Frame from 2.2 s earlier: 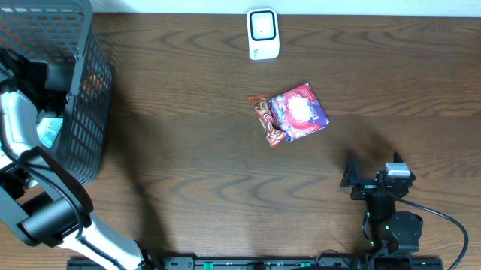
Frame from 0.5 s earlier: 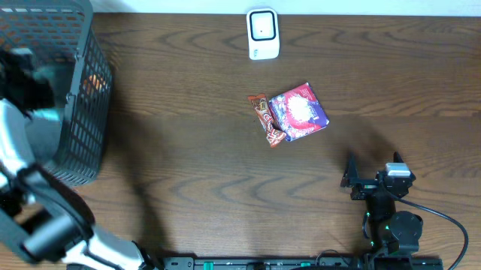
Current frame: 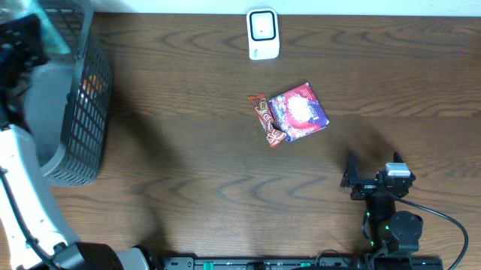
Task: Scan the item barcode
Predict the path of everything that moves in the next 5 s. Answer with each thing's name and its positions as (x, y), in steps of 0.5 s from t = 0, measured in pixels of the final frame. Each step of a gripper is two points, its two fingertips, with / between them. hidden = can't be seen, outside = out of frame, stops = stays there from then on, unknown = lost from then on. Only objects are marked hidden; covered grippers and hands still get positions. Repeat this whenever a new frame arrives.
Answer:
teal snack packet: (47, 30) (117, 53) (187, 76) (233, 99) (239, 114) (242, 124) stops
left gripper: (36, 30)/(42, 39) (111, 49)/(115, 58) (186, 68)/(188, 77) (236, 89)/(238, 98) (239, 108)/(246, 113) (241, 113)/(250, 120) (242, 96)/(247, 114) (243, 79)/(243, 108) (240, 81)/(240, 112) (210, 70)/(213, 103) (177, 43)/(185, 76)

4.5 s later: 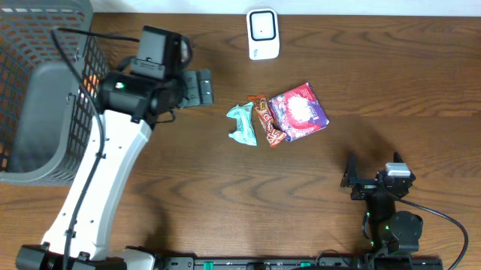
left gripper: (210, 70)/(213, 103) (177, 43)/(185, 76) (113, 19)/(128, 49) (47, 8)/(68, 32) (0, 63)/(14, 73) (3, 59)/(21, 73) (8, 55)/(30, 71) (20, 49)/(40, 67) (39, 49)/(57, 67) (44, 51)/(63, 71) (49, 53)/(68, 74)

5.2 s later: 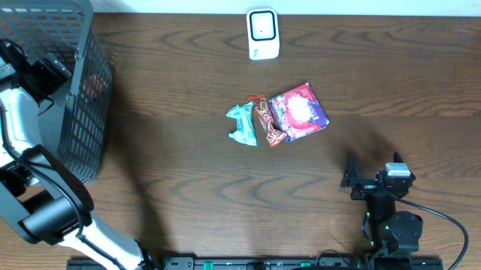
small orange pack: (91, 85) (91, 85) (91, 85) (91, 85) hidden hidden hidden hidden (190, 38) (211, 82) (217, 101)
left gripper: (51, 54)/(71, 75) (55, 55)/(74, 76) (58, 56)/(76, 76) (65, 62)/(80, 81) (78, 73)/(84, 93) (80, 76)/(84, 92) (112, 58)/(117, 74) (144, 40)/(150, 56) (176, 33)/(182, 49) (207, 72)/(210, 87) (217, 91)/(212, 107)

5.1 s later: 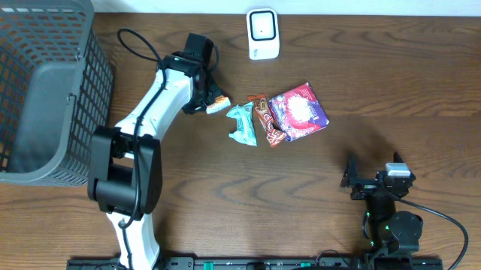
small orange pack: (217, 103) (214, 107) (211, 111) (212, 114) (215, 116) stops
left gripper: (218, 94)/(211, 110) (213, 91)/(204, 106) (207, 88)/(197, 102) (210, 93)/(198, 105) (217, 102)/(204, 112) (225, 111)/(210, 120) (217, 111)/(210, 129) (210, 110)/(210, 137) (204, 114)/(208, 147) (190, 116)/(197, 147) (170, 108)/(181, 137)
right gripper: (350, 153)/(397, 152) (350, 153)/(397, 152) (350, 153)/(397, 152) (350, 153)/(397, 152) (350, 153)/(397, 152) (350, 153)/(397, 152) (350, 153)/(397, 152) (350, 153)/(397, 152) (346, 154)/(391, 152) (331, 162)/(366, 151) (322, 168)/(351, 148)

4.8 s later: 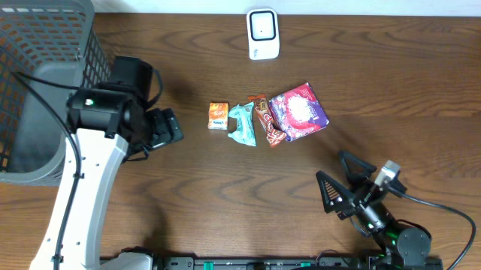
right gripper: (318, 173)/(343, 152) (327, 160)/(362, 141) (326, 134)/(335, 127) (312, 126)/(315, 122) (310, 120)/(313, 117) (315, 114)/(318, 110) (319, 83)/(322, 79) (316, 86)/(319, 82) (310, 89)/(313, 84) (299, 103)/(307, 98) (289, 117)/(301, 112)

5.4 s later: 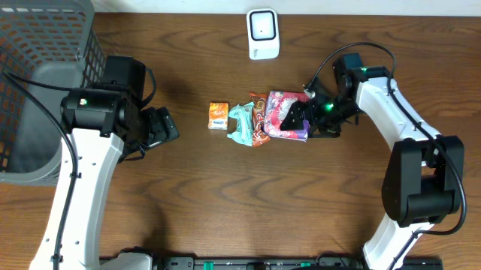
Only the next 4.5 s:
pink and purple packet: (287, 116) (288, 116) (288, 116) (289, 119) (305, 119) (345, 115) (361, 119) (339, 120) (325, 119) (325, 119)
right gripper: (281, 127)/(296, 123) (300, 109)/(305, 106) (296, 113)/(302, 110) (295, 124)/(302, 121) (307, 127)/(314, 126) (338, 120)/(343, 121) (350, 120)/(356, 123) (311, 125)/(321, 124) (300, 118)/(310, 109) (337, 98)/(340, 74)

